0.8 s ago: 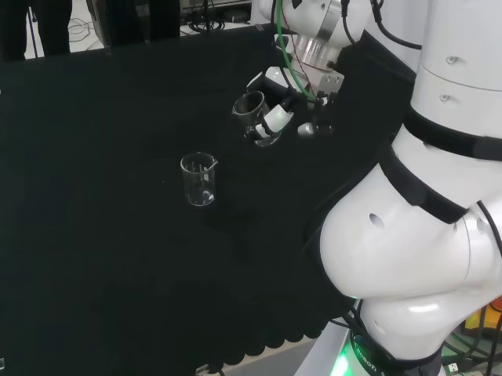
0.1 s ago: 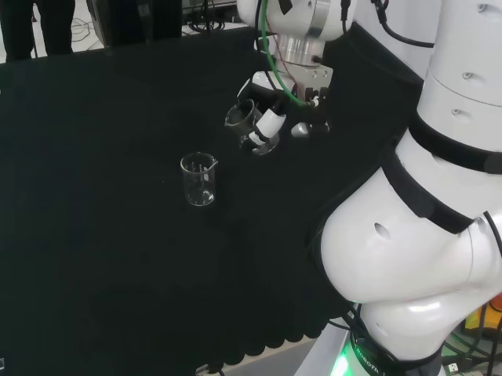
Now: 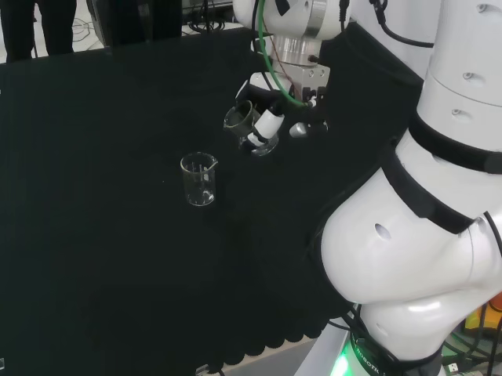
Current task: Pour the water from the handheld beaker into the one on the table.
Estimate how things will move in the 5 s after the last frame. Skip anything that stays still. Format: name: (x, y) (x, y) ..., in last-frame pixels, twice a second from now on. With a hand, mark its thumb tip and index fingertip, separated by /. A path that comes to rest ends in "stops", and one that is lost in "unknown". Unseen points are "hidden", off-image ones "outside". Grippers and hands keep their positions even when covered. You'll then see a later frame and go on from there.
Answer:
clear glass beaker: (251, 128) (246, 135) (241, 140) (237, 141) (233, 142) (230, 143) (230, 143) (228, 143) (227, 144) (225, 144) (222, 144)
white and black robot hand: (244, 146)/(242, 108) (240, 153)/(235, 115) (237, 158)/(228, 120) (234, 160)/(223, 122) (231, 161)/(219, 124) (229, 161)/(216, 125) (229, 161)/(216, 125) (227, 162)/(214, 126) (225, 163)/(212, 127) (222, 163)/(210, 128) (220, 163)/(208, 129)

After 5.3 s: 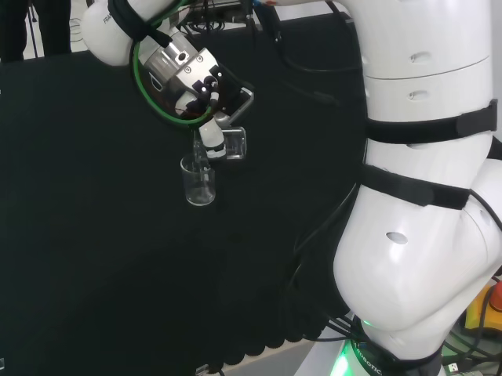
clear glass beaker: (220, 144) (220, 144) (219, 143) (218, 142) (217, 142) (218, 141) (218, 141) (219, 140) (211, 143) (188, 148) (178, 139)
white and black robot hand: (218, 163)/(206, 129) (217, 163)/(205, 129) (215, 162)/(204, 129) (214, 162)/(204, 129) (213, 161)/(203, 128) (214, 160)/(204, 128) (215, 159)/(204, 127) (215, 159)/(205, 126) (208, 162)/(197, 130) (185, 168)/(174, 135) (175, 160)/(165, 125)

